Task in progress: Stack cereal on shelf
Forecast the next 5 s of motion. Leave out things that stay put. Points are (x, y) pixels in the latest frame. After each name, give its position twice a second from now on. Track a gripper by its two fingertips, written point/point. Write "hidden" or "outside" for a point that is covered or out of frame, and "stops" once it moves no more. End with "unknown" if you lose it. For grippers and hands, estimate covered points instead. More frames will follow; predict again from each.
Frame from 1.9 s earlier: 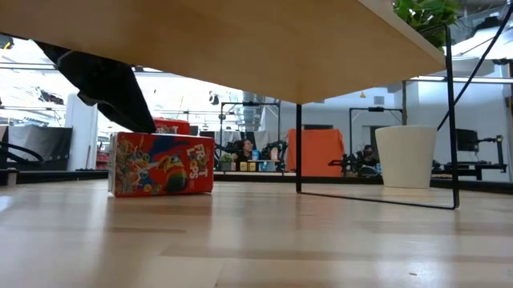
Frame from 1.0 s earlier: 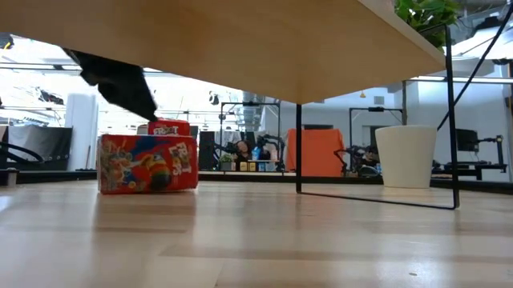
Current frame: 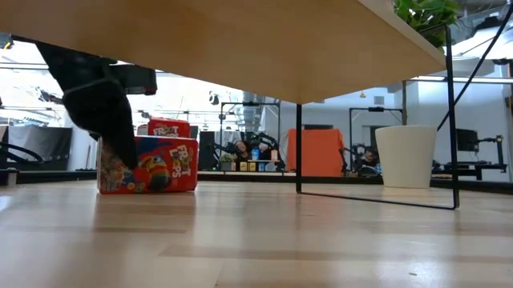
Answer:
red Froot Loops cereal box: (147, 164) (149, 144) (135, 62) hidden hidden hidden hidden hidden hidden hidden hidden
black robot gripper: (133, 169)/(133, 163) (135, 146)/(135, 142) (121, 54)/(123, 58) outside outside outside outside outside outside outside outside

